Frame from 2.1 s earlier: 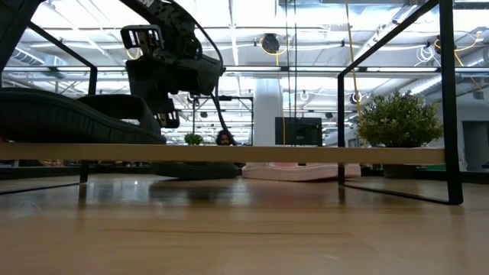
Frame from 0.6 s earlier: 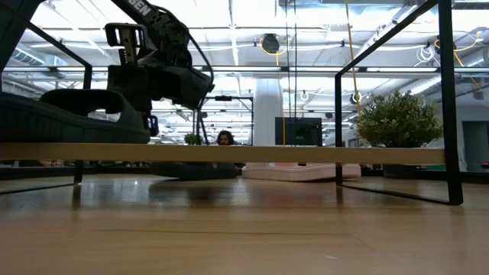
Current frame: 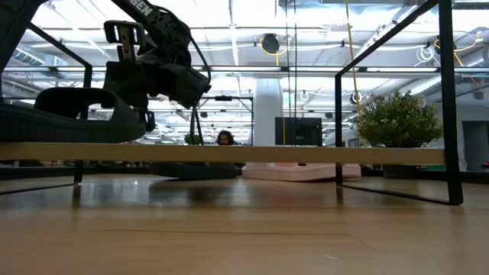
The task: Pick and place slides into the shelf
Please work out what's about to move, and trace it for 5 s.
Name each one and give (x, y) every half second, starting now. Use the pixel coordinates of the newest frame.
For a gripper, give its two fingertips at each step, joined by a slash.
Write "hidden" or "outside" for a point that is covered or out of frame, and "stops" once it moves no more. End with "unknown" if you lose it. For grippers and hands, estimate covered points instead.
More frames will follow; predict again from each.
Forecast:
robot's left gripper: (104, 100)/(104, 100) (106, 103)/(105, 103) (105, 111)/(103, 104) (104, 115)/(101, 101) (103, 112)/(101, 97) (101, 118)/(98, 105) (128, 109)/(127, 97) (208, 106)/(207, 104) (207, 127)/(206, 124) (215, 118)/(216, 115) (217, 114)/(221, 109)

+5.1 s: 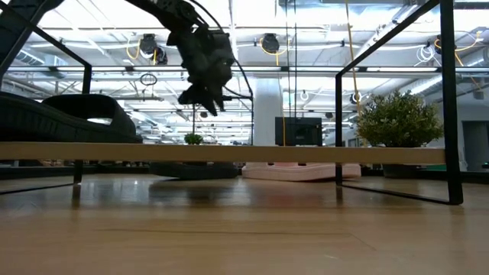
robot's left gripper: (217, 114)/(223, 108) (220, 125)/(228, 118) (216, 119)/(222, 113) (196, 64)/(201, 57) (200, 72)/(204, 65) (180, 121)/(182, 120) (192, 132)/(191, 133) (207, 132)/(204, 134) (212, 130)/(209, 132) (204, 137)/(201, 140) (208, 136)/(205, 139)

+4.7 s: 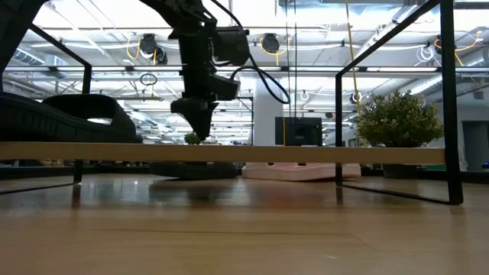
black slide sandal: (195, 167) (195, 167) (195, 167) (195, 167) (195, 167) (197, 167) (199, 167) (201, 153) (204, 136) (179, 71) (164, 52)
robot's left gripper: (207, 136)/(204, 139) (209, 136)/(206, 140) (211, 137)/(207, 140) (216, 140)/(213, 145) (213, 146)/(209, 151) (216, 146)/(213, 151) (215, 148)/(213, 154) (216, 150)/(215, 150) (210, 116)/(210, 116) (187, 62)/(187, 62) (176, 50)/(176, 50)

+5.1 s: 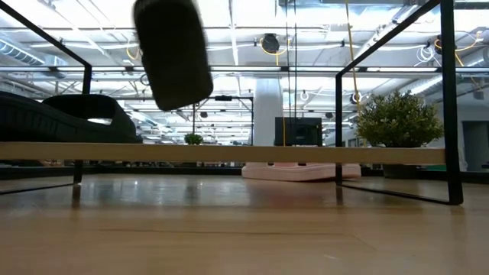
black slide sandal: (173, 51) (169, 47) (162, 58) (162, 63) (151, 89) (141, 106) (137, 112) (135, 117) stops
robot's left gripper: (180, 47)/(180, 47) (184, 48)/(184, 48) (183, 56)/(183, 56) (182, 61)/(182, 61) (174, 78)/(174, 78) (172, 92)/(172, 92) (169, 103)/(169, 103) (171, 105)/(171, 105) (170, 106)/(170, 106) (170, 106)/(167, 110) (179, 93)/(175, 98)

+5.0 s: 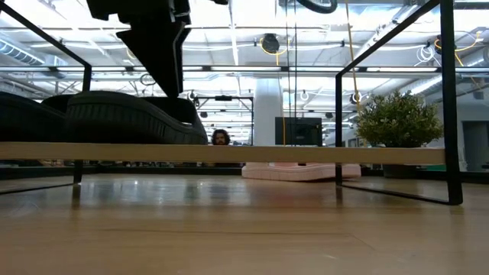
robot's left gripper: (179, 93)/(175, 98) (172, 75)/(170, 75) outside outside (197, 8)/(201, 3) (225, 67)/(229, 60) (220, 57)/(224, 51) (215, 59)/(219, 55) stops
robot's right gripper: outside outside (286, 7)/(289, 4) (294, 40)/(295, 40) (280, 73)/(280, 70) (288, 42)/(289, 40) (281, 70)/(283, 74) (314, 100)/(314, 101) (315, 126)/(312, 127) (316, 143)/(313, 143) (321, 157)/(317, 156)

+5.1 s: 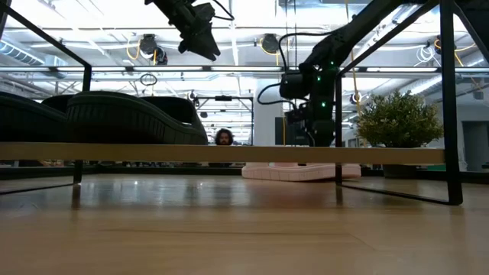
pink slide sandal: (321, 166) (321, 166) (319, 163) (318, 135) (313, 89) (305, 39) (270, 9) (256, 15) (301, 47) (309, 47) (316, 46)
robot's left gripper: (215, 59)/(219, 55) (216, 59)/(220, 55) (216, 59)/(220, 55) (218, 58)/(222, 53) (211, 62)/(215, 60) (196, 70)/(202, 67) (191, 67)/(196, 64) (183, 62)/(187, 59) stops
robot's right gripper: (322, 162)/(318, 159) (310, 160)/(307, 154) (305, 157)/(303, 154) (305, 144)/(305, 143) (309, 79)/(309, 79) (293, 29)/(293, 29) (273, 0)/(273, 0) (271, 8)/(271, 8) (295, 61)/(295, 61) (292, 58)/(292, 58) (317, 62)/(317, 62)

